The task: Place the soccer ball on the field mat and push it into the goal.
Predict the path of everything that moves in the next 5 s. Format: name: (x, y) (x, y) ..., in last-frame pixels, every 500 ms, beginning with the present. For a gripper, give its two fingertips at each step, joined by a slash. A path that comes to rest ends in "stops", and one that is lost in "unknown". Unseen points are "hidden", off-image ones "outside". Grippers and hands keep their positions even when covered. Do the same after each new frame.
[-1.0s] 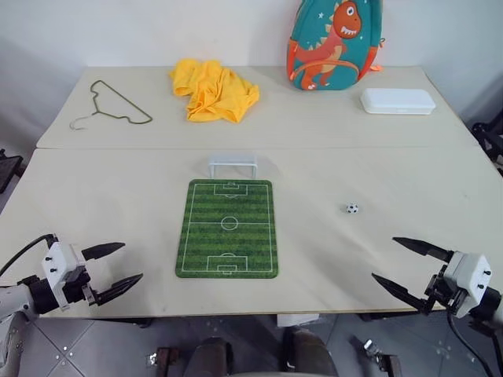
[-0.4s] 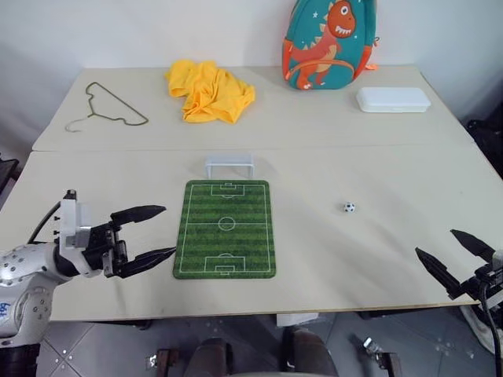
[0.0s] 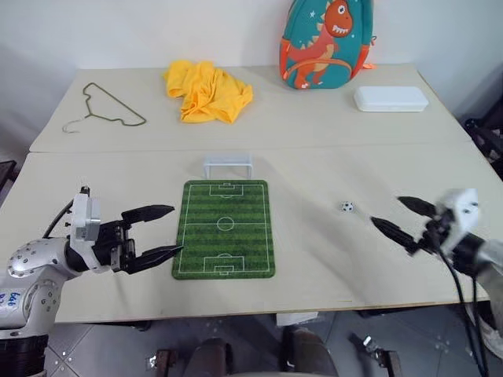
small soccer ball: (347, 207) (349, 207) (327, 204) (222, 258) (219, 265) (223, 272) (227, 270) (232, 264) stops
left gripper: (175, 208)/(184, 247) (180, 211)/(189, 249) (171, 214)/(180, 253) (172, 259)/(172, 304) (170, 261)/(169, 306) (166, 259)/(166, 302) (165, 256)/(166, 298) (166, 254)/(168, 297) (163, 254)/(166, 296) (156, 253)/(159, 296) (149, 252)/(152, 295)
right gripper: (397, 197)/(370, 218) (358, 200)/(339, 213) (319, 199)/(315, 207) (212, 254)/(215, 269) (210, 260)/(210, 273) (207, 255)/(208, 282) (206, 249)/(207, 279) (201, 244)/(203, 275) (210, 248)/(212, 275) (237, 267)/(238, 282) (264, 287)/(263, 289)

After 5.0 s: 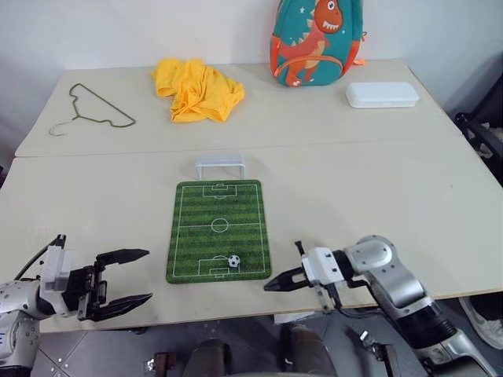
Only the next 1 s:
small soccer ball: (233, 261) (233, 261) (226, 230)
right gripper: (264, 287)/(263, 289) (226, 286)/(226, 288) (225, 234)/(225, 237)

